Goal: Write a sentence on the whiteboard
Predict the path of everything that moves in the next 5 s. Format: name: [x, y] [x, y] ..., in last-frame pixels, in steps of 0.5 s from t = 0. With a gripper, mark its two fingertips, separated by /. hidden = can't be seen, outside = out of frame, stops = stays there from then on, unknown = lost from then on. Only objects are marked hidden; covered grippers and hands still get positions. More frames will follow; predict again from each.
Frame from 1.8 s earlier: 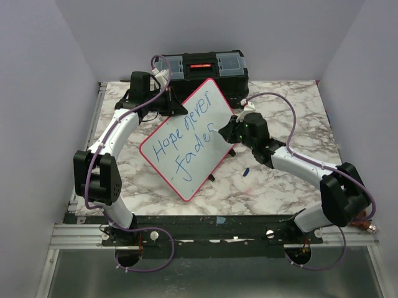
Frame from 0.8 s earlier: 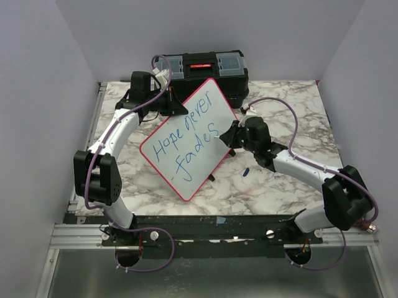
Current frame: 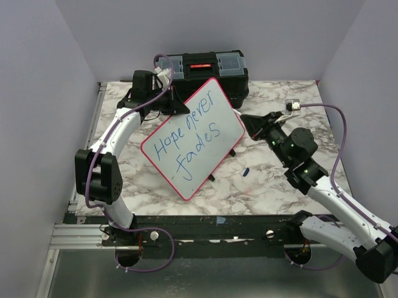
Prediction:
red-framed whiteboard: [195, 138] [198, 139] [204, 141] [205, 144] [205, 146] stops
white marker pen: [246, 118] [252, 121] [254, 122] [254, 122] [254, 122] [254, 123] [253, 123] [253, 124] [254, 124] [256, 124] [264, 124]
robot's left gripper: [188, 110]/[189, 110] [196, 111]/[196, 111] [199, 112]/[199, 113] [198, 116]/[200, 116] [196, 118]/[199, 118] [192, 119]/[199, 120] [188, 118]/[196, 119] [187, 112]/[194, 114] [171, 94]/[191, 99] [169, 105]/[189, 107] [190, 115]/[205, 120]
robot's right gripper: [243, 114]/[244, 114] [248, 118]/[250, 118] [251, 118]/[253, 118] [251, 118]/[253, 119] [251, 119]/[253, 119] [251, 119]/[253, 119] [250, 120]/[252, 120] [250, 120]/[252, 120] [250, 120]/[251, 120] [252, 121]/[253, 121] [261, 118]/[263, 119]

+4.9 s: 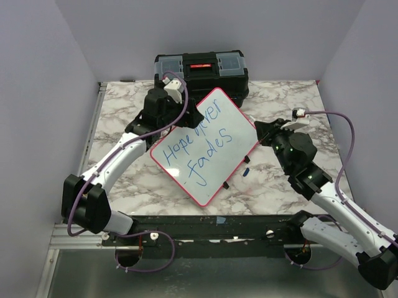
white marker pen: [260, 125] [272, 113] [277, 110] [280, 109] [281, 108] [281, 107] [281, 107] [281, 107] [280, 107] [262, 105] [238, 111]
blue marker cap: [246, 172] [246, 172] [246, 172] [246, 172] hidden hidden hidden hidden hidden [215, 111] [198, 95]
robot's left gripper: [185, 112]/[201, 115] [219, 137]/[229, 143] [240, 160]/[247, 165] [244, 164]/[250, 167] [245, 167]/[251, 170] [246, 170]/[248, 171] [246, 171]/[248, 172] [252, 163]/[253, 164] [240, 142]/[242, 142] [213, 106]/[215, 106] [192, 91]/[193, 90]
robot's right gripper: [258, 121]/[260, 121] [272, 104]/[273, 105] [277, 104]/[278, 104] [279, 103]/[281, 104] [281, 101]/[283, 102] [281, 101]/[283, 102] [281, 101]/[283, 102] [281, 101]/[283, 102] [280, 101]/[282, 101] [258, 100]/[260, 100] [233, 107]/[234, 107]

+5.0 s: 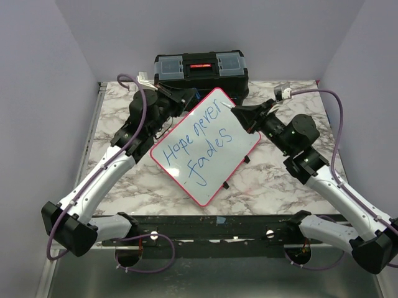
white marker pen: [238, 111] [226, 114] [215, 115] [213, 115] stops
blue marker cap: [198, 95] [193, 99] [190, 102] [190, 103] [190, 103] [191, 103] [192, 103] stops
robot's left gripper: [193, 91]/[193, 90] [187, 100]/[187, 98] [186, 102]/[185, 101] [185, 104]/[185, 102] [185, 105]/[185, 103] [188, 104]/[187, 102] [190, 104]/[189, 102] stops
robot's right gripper: [233, 107]/[235, 107] [223, 108]/[224, 107] [210, 113]/[211, 112] [208, 111]/[209, 110] stops

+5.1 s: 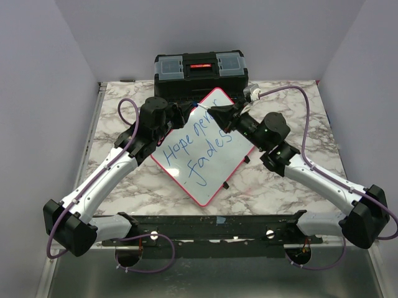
white marker pen: [213, 112] [213, 112] [214, 113] [214, 113] [213, 114] [210, 111] [206, 110] [206, 108] [206, 105] stops
blue marker cap: [195, 104] [195, 104] [195, 104] [195, 104] [195, 104] [194, 104] [193, 104] [194, 102] [193, 98] [192, 95] [193, 95]
robot's left gripper: [191, 105]/[191, 103] [191, 104]/[191, 103] [192, 105]/[191, 103] [192, 105]/[191, 103] [192, 105]/[192, 103] [192, 104]/[191, 102] [190, 106]/[190, 104] [191, 104]/[191, 102] [191, 98]/[191, 96] stops
robot's right gripper: [209, 109]/[210, 108] [209, 110]/[210, 109] [209, 109]/[211, 108] [210, 111]/[211, 110] [208, 111]/[210, 110] [205, 107]/[206, 106] [201, 107]/[203, 106] [200, 105]/[201, 104] [201, 100]/[202, 100] stops

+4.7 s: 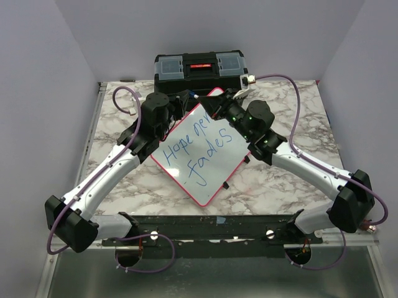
white marker pen: [206, 103] [210, 105] [226, 112] [255, 136] [253, 152] [251, 167] [249, 177] stops
blue marker cap: [192, 94] [196, 96] [216, 104] [250, 126] [250, 141] [250, 156] [251, 165] stops
robot's left gripper: [189, 94]/[189, 93] [196, 101]/[196, 94] [197, 107]/[197, 92] [175, 103]/[182, 89] [155, 97]/[169, 88] [148, 95]/[164, 87] [139, 100]/[163, 96] [126, 123]/[152, 119] [103, 139]/[126, 127] [96, 147]/[116, 133] [103, 145]/[124, 134]
robot's right gripper: [200, 96]/[202, 96] [205, 98]/[206, 97] [224, 106]/[225, 106] [257, 133]/[259, 134] [262, 156]/[264, 157] [256, 156]/[272, 167] [257, 152]/[276, 163] [256, 143]/[276, 153] [251, 141]/[270, 149] [246, 141]/[266, 148] [245, 141]/[265, 147]

